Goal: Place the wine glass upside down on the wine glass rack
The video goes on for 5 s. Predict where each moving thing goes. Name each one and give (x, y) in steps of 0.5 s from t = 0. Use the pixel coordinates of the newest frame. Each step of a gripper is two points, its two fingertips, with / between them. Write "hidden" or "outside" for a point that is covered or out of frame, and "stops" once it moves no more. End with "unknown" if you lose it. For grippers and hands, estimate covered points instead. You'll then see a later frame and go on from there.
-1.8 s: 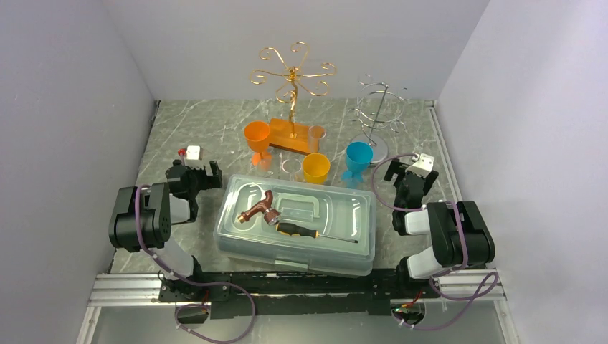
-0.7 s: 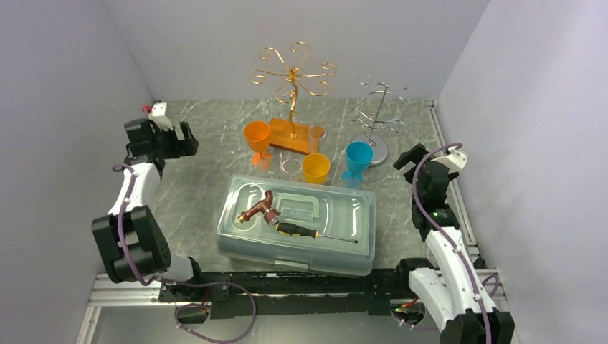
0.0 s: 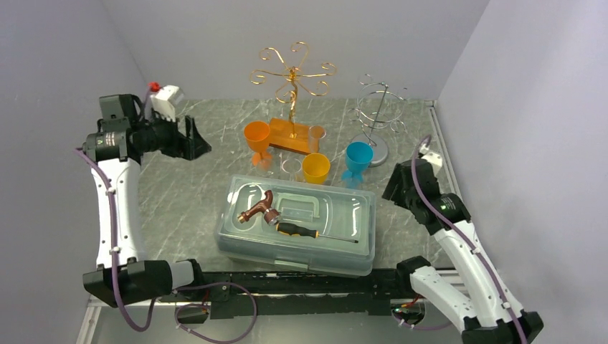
clear plastic toolbox: (295, 224) (289, 224) (257, 223) (237, 216) (218, 208) (202, 199) (198, 195) (198, 195) (198, 195) (195, 193) (179, 186)
brown faucet: (259, 208) (253, 208) (219, 207) (197, 193) (177, 178) (164, 163) (160, 160) (160, 160) (160, 160) (160, 157) (151, 146)
black and yellow screwdriver: (314, 234) (307, 233) (272, 231) (243, 221) (213, 211) (183, 202) (176, 200) (176, 200) (176, 200) (173, 198) (152, 190)
robot's left gripper: (190, 141)/(211, 148) (216, 175)/(229, 188) (209, 194)/(213, 197) (195, 179)/(196, 180) (177, 157)/(178, 158) (172, 139)/(173, 140) (148, 124)/(175, 132) (128, 182)/(138, 185) (123, 210)/(126, 211) (135, 194)/(135, 194) (122, 169)/(122, 169)
robot's right gripper: (389, 189)/(408, 197) (372, 216)/(387, 217) (344, 237)/(358, 236) (324, 236)/(334, 235) (295, 235)/(302, 233) (258, 234)/(265, 230) (273, 194)/(280, 190) (260, 185)/(265, 182) (256, 194)/(259, 192) (252, 203)/(252, 203) (234, 196)/(234, 196)

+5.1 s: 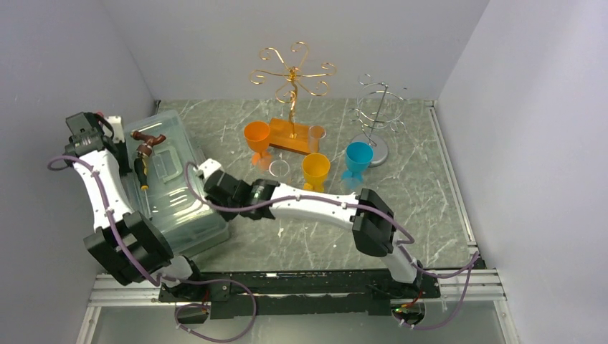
clear plastic toolbox: (173, 184) (173, 183) (158, 186) (148, 187) (146, 187) (143, 187) (131, 184) stops
brown faucet: (147, 143) (149, 142) (151, 142) (152, 142) (150, 142) (146, 143) (135, 140) (127, 139) stops
black and yellow screwdriver: (144, 187) (143, 187) (127, 187) (118, 186) (116, 186) (112, 185) (100, 183) (95, 182) stops
robot's left gripper: (122, 176)/(122, 176) (115, 181)/(124, 179) (131, 162)/(146, 161) (182, 165)/(193, 169) (219, 202)/(227, 208) (202, 200)/(210, 207) (190, 192)/(199, 198) (187, 182)/(196, 186) (199, 152)/(220, 157) (219, 150)/(239, 156) (216, 124)/(239, 132)
robot's right gripper: (223, 208)/(223, 208) (224, 205)/(224, 205) (186, 222)/(186, 222) (235, 205)/(235, 205) (294, 189)/(296, 189) (304, 184)/(307, 183) (307, 182)/(309, 181) (314, 183)/(317, 182) (319, 158)/(334, 156) (327, 159)/(338, 158) (325, 158)/(336, 156)

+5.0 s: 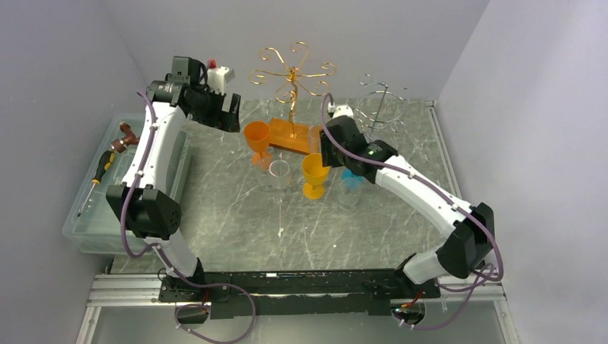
yellow goblet: (315, 175) (315, 175) (315, 176) (324, 188) (343, 205) (363, 204) (367, 204) stops
robot's left gripper: (215, 122)/(239, 130) (223, 122)/(245, 127) (222, 134)/(244, 139) (221, 143)/(243, 148) (222, 146)/(244, 152) (226, 152)/(247, 159) (231, 168)/(250, 175) (236, 157)/(254, 163) (220, 103)/(242, 111) (237, 91)/(259, 102) (245, 82)/(267, 95)
robot's right gripper: (325, 155)/(336, 154) (324, 143)/(337, 141) (322, 168)/(334, 165) (327, 169)/(327, 169) (349, 188)/(349, 188) (378, 196)/(381, 196) (382, 184)/(397, 186) (351, 119)/(368, 121) (325, 90)/(342, 92) (320, 87)/(331, 88) (323, 89)/(325, 89)

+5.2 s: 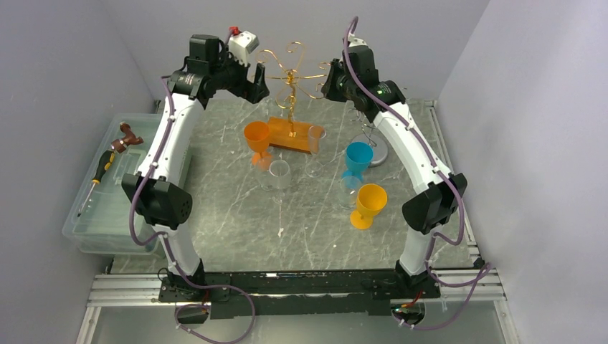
gold wine glass rack: (292, 104) (292, 105) (291, 106) (287, 111) (280, 119) (277, 122) (277, 121) (267, 119) stops
orange goblet: (258, 143) (258, 143) (258, 143) (258, 143) (255, 149) (253, 154) stops
robot's left gripper: (247, 79)/(269, 92) (260, 80)/(272, 88) (259, 82)/(272, 90) (254, 90)/(268, 97) (252, 92)/(266, 101) (246, 96)/(261, 105) (245, 90)/(263, 101) (221, 119)/(246, 132) (227, 151)/(248, 159) (217, 153)/(238, 152) (220, 158)/(239, 153)
robot's right gripper: (322, 90)/(325, 91) (322, 92)/(324, 92) (321, 94)/(323, 94) (319, 100)/(320, 100) (318, 112)/(320, 112) (314, 115)/(316, 115) (309, 117)/(311, 117) (296, 111)/(298, 111) (296, 109)/(298, 109) (296, 103)/(298, 103) (301, 103)/(302, 103)

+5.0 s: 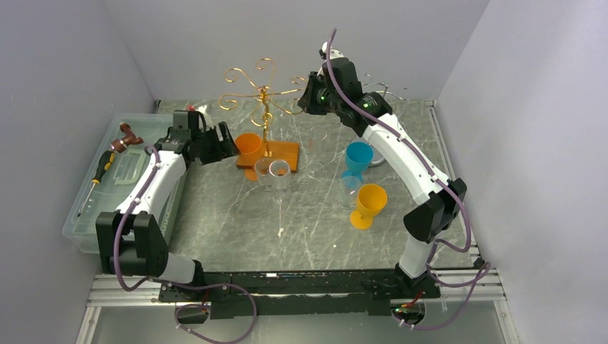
orange goblet: (251, 155) (251, 151) (249, 157) (248, 158) (246, 168) (243, 182) stops
robot's left gripper: (220, 158)/(239, 152) (225, 150)/(239, 144) (226, 155)/(243, 148) (235, 156)/(242, 153) (230, 163)/(231, 163) (221, 174)/(235, 174) (207, 157)/(234, 158) (193, 148)/(222, 149) stops
robot's right gripper: (301, 103)/(302, 103) (303, 104)/(305, 104) (302, 104)/(304, 104) (302, 104)/(304, 104) (301, 103)/(302, 103) (299, 104)/(306, 104) (298, 112)/(320, 110) (291, 133)/(318, 123) (270, 194)/(283, 181) (276, 187)/(286, 177) (281, 181)/(289, 173)

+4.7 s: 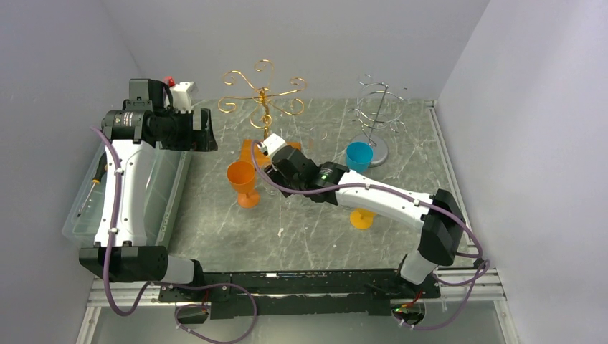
clear wine glass: (285, 183) (285, 183) (285, 183) (289, 185) (291, 168) (261, 155) (250, 140) (256, 142) (247, 143) (239, 147) (235, 149)
robot's left gripper: (188, 146)/(216, 147) (190, 146)/(218, 147) (190, 146)/(218, 147) (191, 146)/(219, 147) (198, 142)/(224, 147) (211, 143)/(231, 154) (219, 150)/(233, 157) (230, 150)/(230, 151) (216, 132)/(216, 132) (201, 118)/(201, 118) (204, 122)/(204, 122)
robot's right gripper: (281, 183)/(290, 175) (281, 179)/(290, 171) (282, 182)/(290, 175) (287, 182)/(287, 182) (304, 160)/(304, 160) (282, 139)/(283, 139) (260, 131)/(260, 131) (256, 143)/(257, 143) (259, 176)/(271, 167) (265, 187)/(284, 174) (247, 177)/(269, 157)

